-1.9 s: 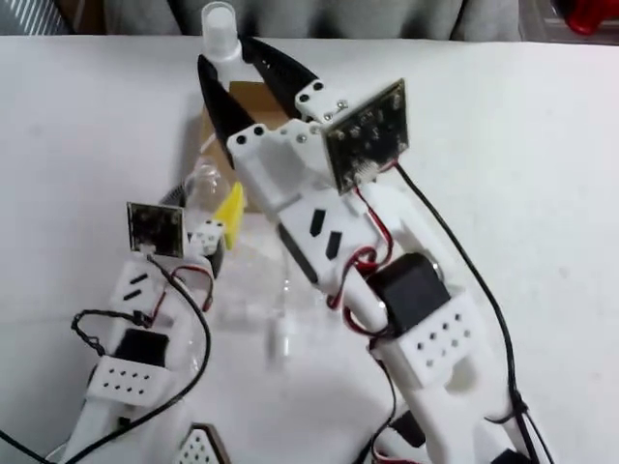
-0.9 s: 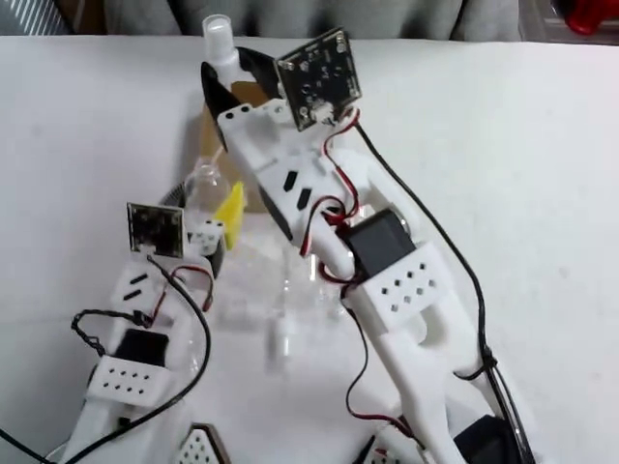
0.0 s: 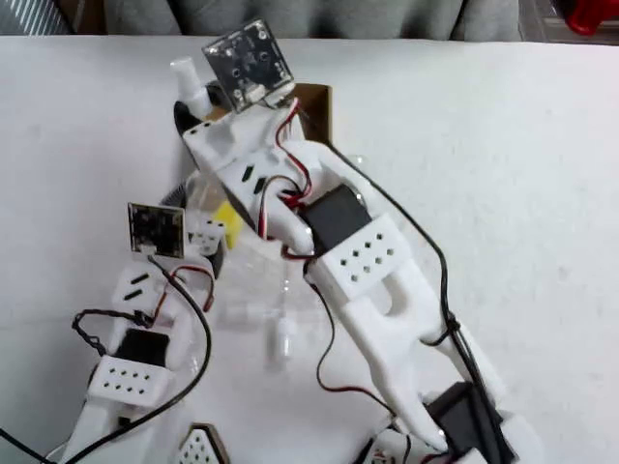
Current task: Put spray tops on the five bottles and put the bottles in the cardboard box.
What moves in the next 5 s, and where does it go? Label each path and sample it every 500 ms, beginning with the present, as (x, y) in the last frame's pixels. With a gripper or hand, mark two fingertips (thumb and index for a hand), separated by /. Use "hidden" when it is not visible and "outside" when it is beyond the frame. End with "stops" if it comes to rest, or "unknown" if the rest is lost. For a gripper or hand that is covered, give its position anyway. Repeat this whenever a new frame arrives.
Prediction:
white spray top: (192, 91) (200, 118) (196, 120) (188, 126) (185, 140) (187, 146) (188, 149) (189, 150) (191, 150) (194, 150) (188, 143)
clear plastic bottle: (209, 201) (204, 202) (203, 202) (203, 203) (200, 204) (200, 203) (200, 203) (200, 203) (201, 204) (202, 204) (194, 199)
left gripper: (188, 181)/(238, 185) (182, 177)/(232, 184) (181, 177)/(231, 183) (180, 177)/(230, 182) (177, 176)/(228, 180) (178, 175)/(229, 179) (178, 175)/(230, 177) (178, 175)/(231, 177) (179, 176)/(231, 179) (179, 177)/(233, 181) (171, 172)/(224, 171)
right gripper: (177, 102)/(210, 86) (184, 128)/(215, 113) (181, 129)/(212, 114) (175, 139)/(205, 125) (175, 148)/(203, 134) (179, 138)/(205, 125) (183, 108)/(200, 98) (180, 91)/(198, 83) (178, 103)/(199, 94) (186, 115)/(203, 107) (205, 98)/(221, 91)

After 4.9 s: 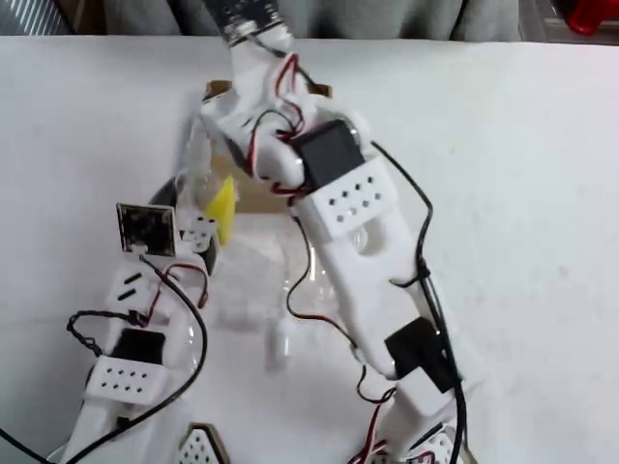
white spray top: (198, 147) (148, 126) (31, 109) (3, 106) (44, 101) (86, 97) (151, 103) (179, 116) (201, 138) (192, 156) (182, 174)
clear plastic bottle: (200, 202) (170, 187) (93, 165) (73, 162) (109, 162) (146, 162) (189, 175) (210, 183) (223, 200) (220, 212) (217, 223)
left gripper: (178, 175)/(231, 176) (145, 160)/(195, 153) (57, 154)/(100, 124) (32, 147)/(70, 109) (72, 144)/(112, 112) (112, 142)/(154, 114) (158, 148)/(208, 134) (173, 159)/(235, 144) (187, 180)/(257, 172) (181, 191)/(254, 183) (175, 202)/(251, 195)
right gripper: (204, 101)/(219, 94) (209, 89)/(230, 80) (180, 135)/(195, 126) (165, 187)/(185, 173) (212, 216)/(228, 206) (259, 245)/(271, 238) (229, 266)/(237, 260) (223, 270)/(231, 263) (224, 269)/(233, 261) stops

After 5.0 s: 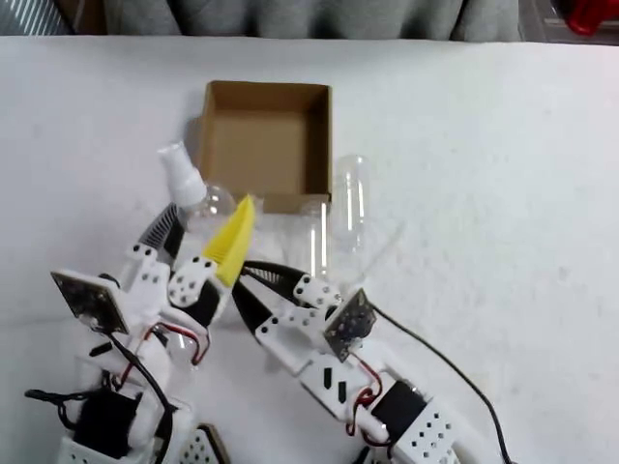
white spray top: (182, 174) (169, 158) (158, 79) (179, 53) (197, 33) (200, 41) (203, 49) (208, 49) (211, 47) stops
clear plastic bottle: (217, 223) (203, 208) (196, 141) (209, 113) (219, 91) (220, 95) (221, 99) (224, 97) stops
left gripper: (175, 202)/(251, 195) (164, 187)/(237, 179) (158, 118)/(222, 104) (178, 90)/(234, 79) (195, 69)/(243, 60) (196, 74)/(242, 67) (198, 80)/(241, 73) (200, 78)/(242, 73) (202, 75)/(244, 71) stops
right gripper: (228, 270)/(237, 263) (235, 256)/(242, 251) (245, 255)/(251, 251) (261, 243)/(268, 240) (274, 234)/(280, 230) stops
human hand: outside outside outside outside outside outside (95, 457)/(123, 423) (93, 447)/(121, 417) (86, 438)/(120, 414) (75, 434)/(120, 417) (66, 434)/(119, 420)

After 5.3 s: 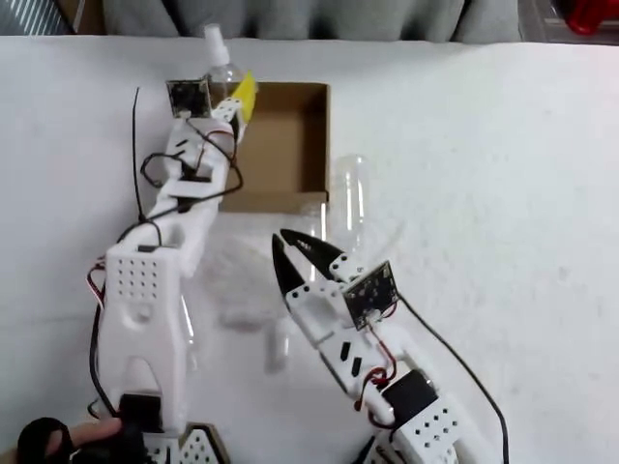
left gripper: (201, 76)/(251, 72) (202, 78)/(268, 81) (202, 79)/(268, 82) (202, 83)/(265, 86) (199, 82)/(262, 84) (191, 97)/(257, 97) (183, 143)/(250, 144) (178, 197)/(240, 198) (170, 225)/(223, 226) (163, 253)/(207, 253) (153, 266)/(182, 266)
human hand: (60, 438)/(120, 424) (51, 439)/(116, 427) (45, 450)/(115, 438) (30, 458)/(103, 446) (34, 462)/(102, 461) outside outside outside outside outside outside

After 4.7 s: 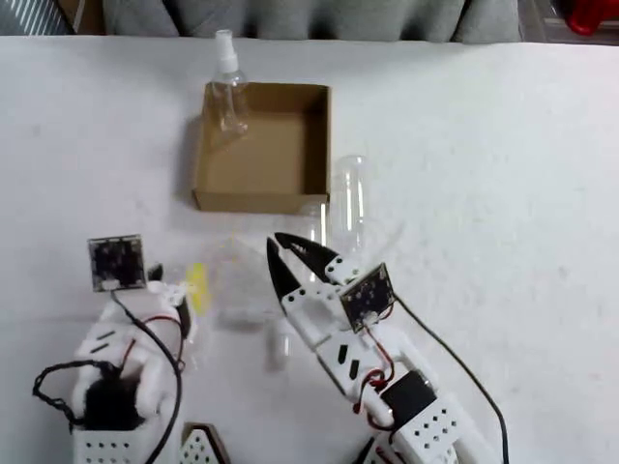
clear plastic bottle: (175, 323) (175, 323) (175, 323) (175, 323) (173, 323) (168, 323) (159, 322) (150, 321) (147, 326) (143, 333) (138, 342)
left gripper: (160, 264)/(200, 264) (149, 267)/(170, 268) (156, 279)/(167, 281) (191, 306)/(205, 308) (194, 291)/(209, 296) (176, 276)/(191, 282) (138, 274)/(152, 281) (100, 273)/(112, 280) (153, 320)/(161, 331) (173, 335)/(181, 349) (172, 331)/(181, 343)
right gripper: (269, 238)/(275, 233) (269, 238)/(275, 234) (269, 239)/(275, 235) (269, 239)/(275, 235) (269, 239)/(275, 235) (269, 240)/(276, 236) (269, 240)/(276, 236) (269, 240)/(276, 236) (270, 240)/(276, 236) (277, 236)/(283, 232) (288, 229)/(295, 226)

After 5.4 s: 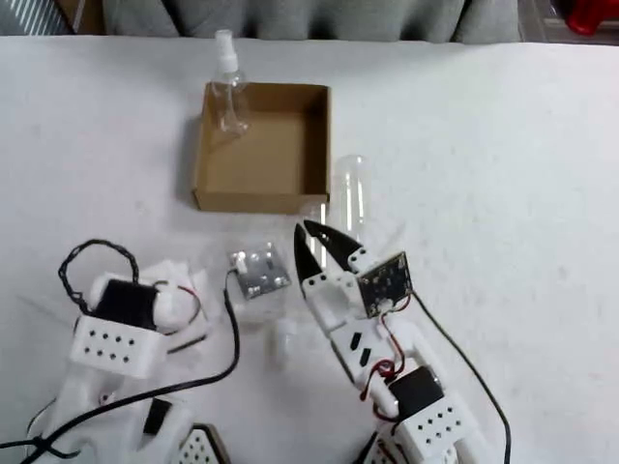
clear plastic bottle: (133, 348) hidden hidden (134, 338) (126, 327) (130, 323) (132, 322) (134, 321) (137, 312) (142, 296) (144, 281)
left gripper: (171, 327)/(181, 339) (179, 341)/(186, 355) (167, 327)/(175, 340) (146, 302)/(156, 314) (112, 274)/(124, 284) (92, 274)/(109, 286) (100, 291)/(144, 313) (109, 307)/(178, 341) (111, 309)/(195, 329) (106, 299)/(197, 295) (95, 286)/(187, 276)
right gripper: (297, 223)/(304, 220) (324, 211)/(331, 209) (328, 209)/(336, 207) (327, 210)/(335, 208) (325, 211)/(333, 208) (318, 214)/(326, 211) (318, 214)/(326, 211) (317, 214)/(325, 212) stops

